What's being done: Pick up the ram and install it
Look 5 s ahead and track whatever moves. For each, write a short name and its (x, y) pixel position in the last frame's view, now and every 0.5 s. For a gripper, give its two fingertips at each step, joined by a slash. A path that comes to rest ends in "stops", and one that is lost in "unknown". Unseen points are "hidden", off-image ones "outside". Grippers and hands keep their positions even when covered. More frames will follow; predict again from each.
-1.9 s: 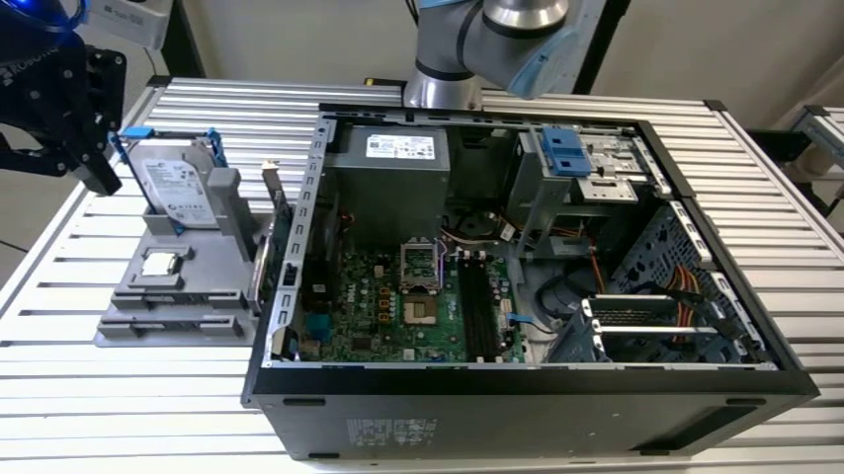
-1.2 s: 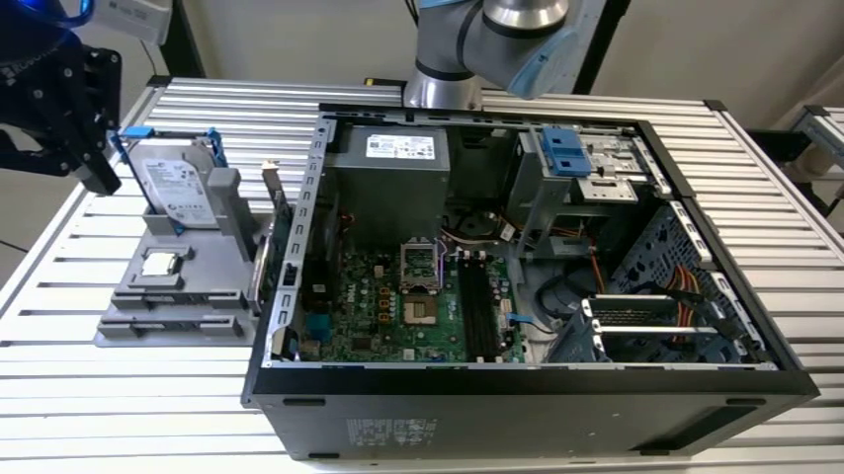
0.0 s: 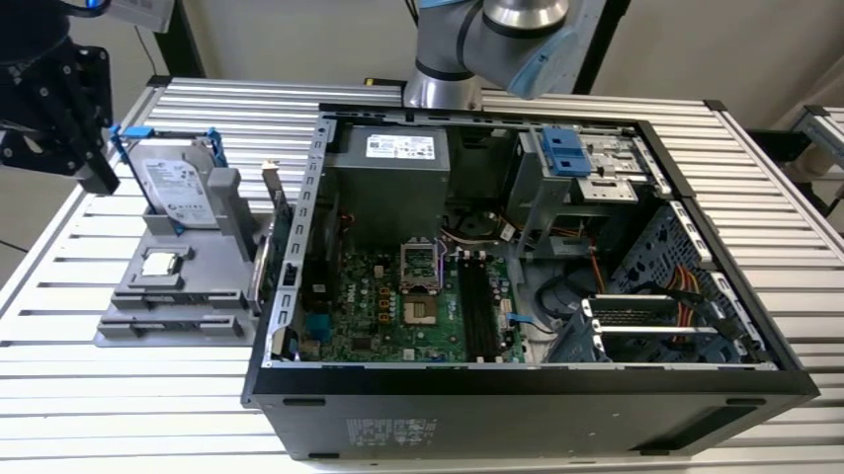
gripper: (105, 186)/(105, 186) (105, 187)/(105, 187) (104, 187)/(104, 187) (104, 187)/(104, 187) (104, 187)/(104, 187) (104, 187)/(104, 187) (112, 140)/(79, 216) stops

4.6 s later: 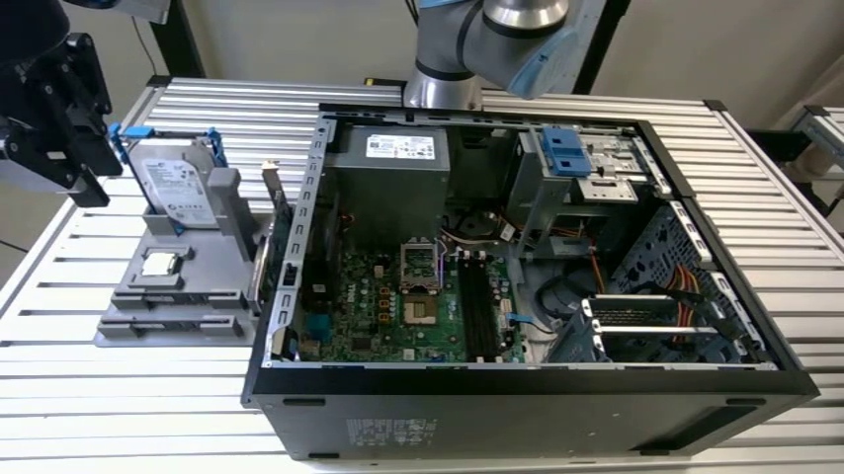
gripper: (112, 140)/(79, 216) (112, 140)/(79, 216) (113, 141)/(80, 217) (115, 145)/(82, 221) (118, 150)/(84, 225) (118, 150)/(84, 226) (119, 152)/(86, 227) (121, 155)/(88, 230) stops

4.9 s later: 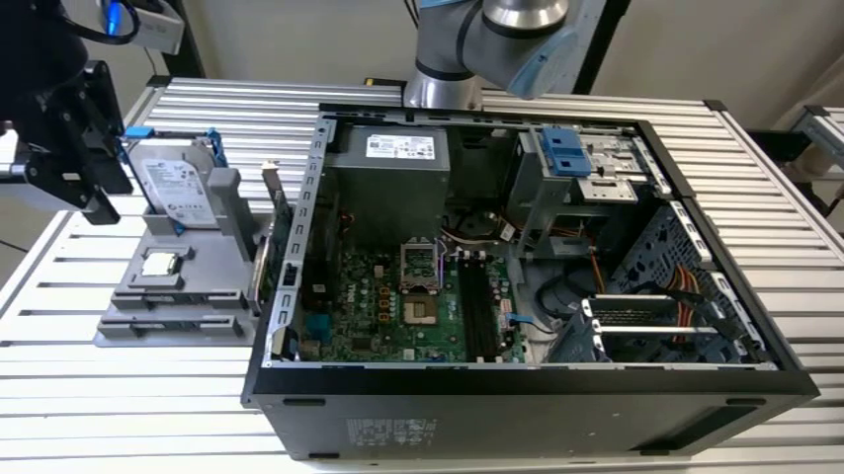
gripper: (123, 160)/(90, 234) (124, 162)/(92, 236) (127, 165)/(94, 239) (128, 169)/(97, 242) (130, 172)/(99, 245) (132, 174)/(101, 247) (133, 177)/(103, 250) (135, 180)/(104, 252) (136, 183)/(106, 255) stops

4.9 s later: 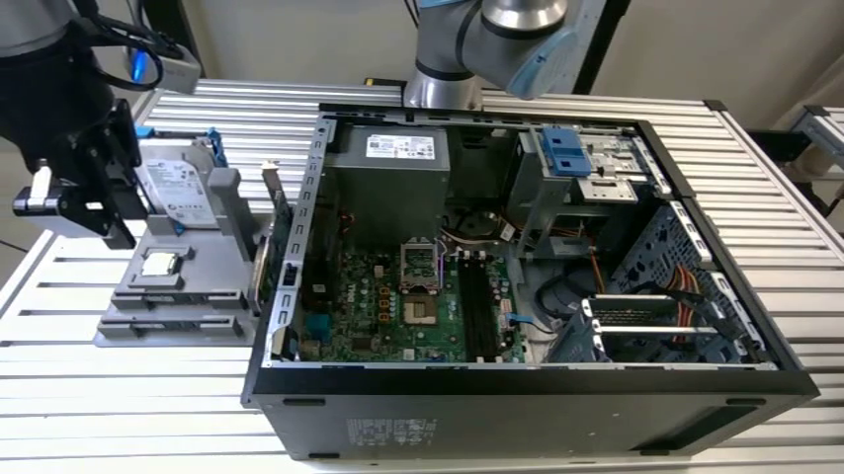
gripper: (139, 188)/(109, 259) (140, 192)/(111, 262) (142, 196)/(112, 266) (143, 199)/(114, 269) (145, 203)/(116, 273) (147, 207)/(118, 276) (149, 209)/(120, 279) (151, 213)/(123, 282) (153, 216)/(125, 284) stops

